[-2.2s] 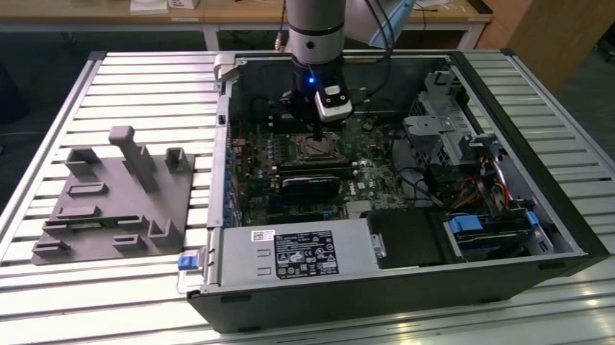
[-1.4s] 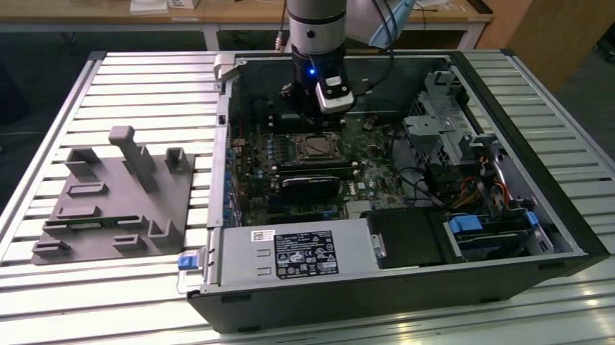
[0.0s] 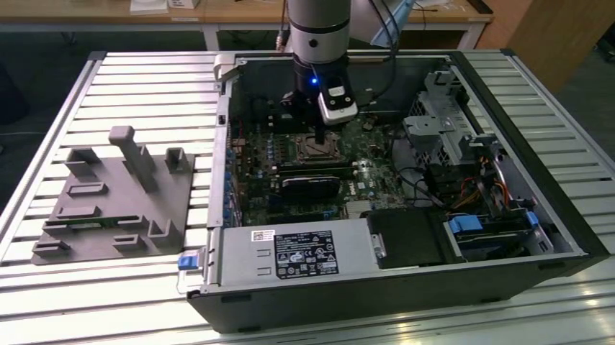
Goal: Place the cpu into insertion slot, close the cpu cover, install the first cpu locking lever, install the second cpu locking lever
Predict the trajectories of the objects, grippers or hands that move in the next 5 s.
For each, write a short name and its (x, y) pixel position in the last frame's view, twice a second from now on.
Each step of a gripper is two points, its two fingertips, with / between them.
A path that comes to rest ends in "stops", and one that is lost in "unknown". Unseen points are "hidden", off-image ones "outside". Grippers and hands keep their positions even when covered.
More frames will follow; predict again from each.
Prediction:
gripper: (322, 148)/(322, 148) (323, 152)/(323, 152) (323, 153)/(323, 153) (323, 155)/(322, 155) (320, 159)/(320, 159) (316, 162)/(315, 162) (312, 163)/(311, 163) (309, 166)/(309, 166) stops

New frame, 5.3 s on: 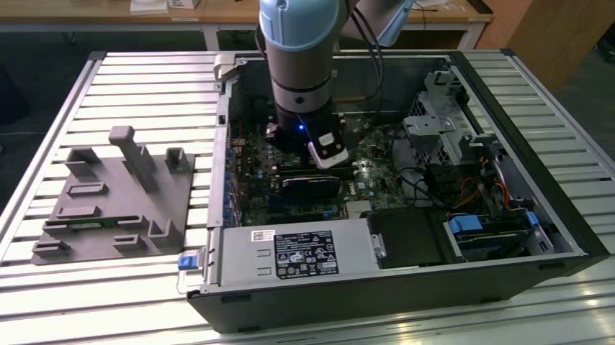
gripper: (307, 168)/(307, 168) (305, 167)/(305, 167) (304, 169)/(304, 169) (301, 169)/(301, 169) (300, 169)/(300, 169) (300, 167)/(300, 167) (299, 166)/(299, 166) (298, 166)/(298, 166) (298, 162)/(298, 162) stops

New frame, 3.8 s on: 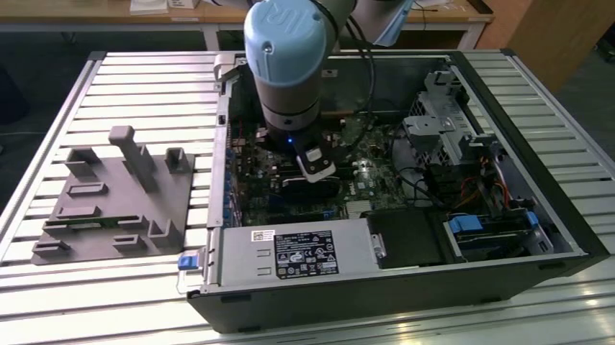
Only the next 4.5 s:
gripper: (298, 165)/(298, 165) (298, 159)/(298, 159) (300, 160)/(299, 160) (308, 161)/(307, 161) (318, 160)/(317, 160) (322, 161)/(322, 161) (323, 158)/(323, 158) (323, 152)/(323, 152) (322, 146)/(322, 146) (322, 146)/(322, 146)

